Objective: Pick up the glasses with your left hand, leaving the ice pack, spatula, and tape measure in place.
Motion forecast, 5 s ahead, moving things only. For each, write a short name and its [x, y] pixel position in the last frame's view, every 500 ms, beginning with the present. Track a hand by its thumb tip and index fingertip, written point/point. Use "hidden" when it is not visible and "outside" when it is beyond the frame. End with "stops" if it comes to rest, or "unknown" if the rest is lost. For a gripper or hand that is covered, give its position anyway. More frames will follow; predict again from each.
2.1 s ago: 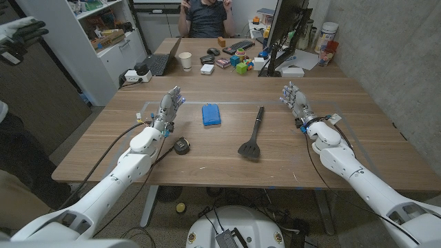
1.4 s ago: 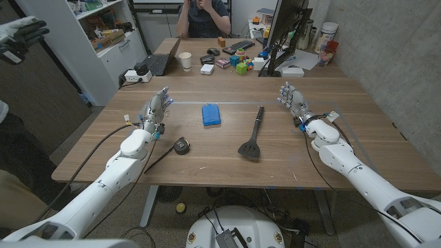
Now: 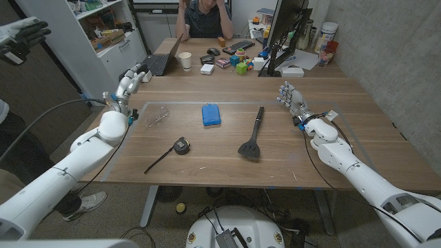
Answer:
left robot hand: [144, 73]/[145, 65] [143, 71]/[138, 60] [148, 69]/[139, 54] [154, 72]/[144, 55] [159, 78]/[148, 61] [163, 85]/[152, 68] [168, 91]/[159, 76] [174, 98]/[166, 83] [174, 103]/[169, 89] [172, 109]/[167, 94] [169, 111]/[166, 99]

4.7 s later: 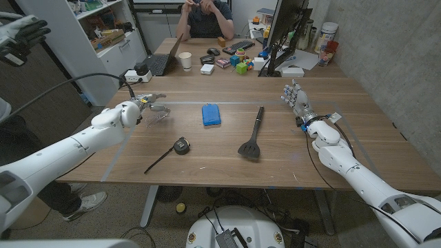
clear glasses: [157, 116] [157, 116] [157, 116] [157, 116] [157, 116] [157, 116] [157, 116] [157, 116] [156, 114] [156, 108] [158, 103]
left robot hand: [170, 110]/[166, 96] [169, 112]/[166, 100] [168, 114]/[169, 103] [168, 114]/[171, 105] [167, 114]/[170, 107] [165, 114]/[168, 109] [164, 114]/[168, 111] [164, 114]/[168, 112] [163, 111]/[167, 110] [163, 104]/[167, 101] [163, 98]/[168, 95]
right robot hand: [281, 97]/[294, 80] [282, 96]/[294, 79] [282, 94]/[295, 77] [282, 93]/[295, 76] [283, 91]/[297, 73] [284, 89]/[298, 71] [284, 87]/[299, 69] [283, 86]/[298, 68] stops

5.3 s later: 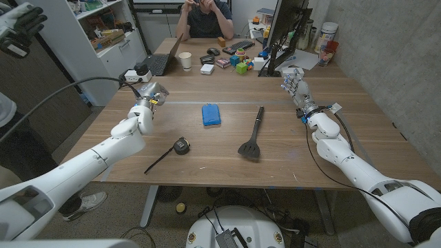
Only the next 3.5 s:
clear glasses: [158, 101] [160, 96] [159, 90] [157, 84] [156, 81] stops
left robot hand: [163, 95]/[168, 93] [163, 89]/[167, 85] [160, 84]/[164, 77] [158, 79]/[161, 69] [154, 75]/[157, 63] stops

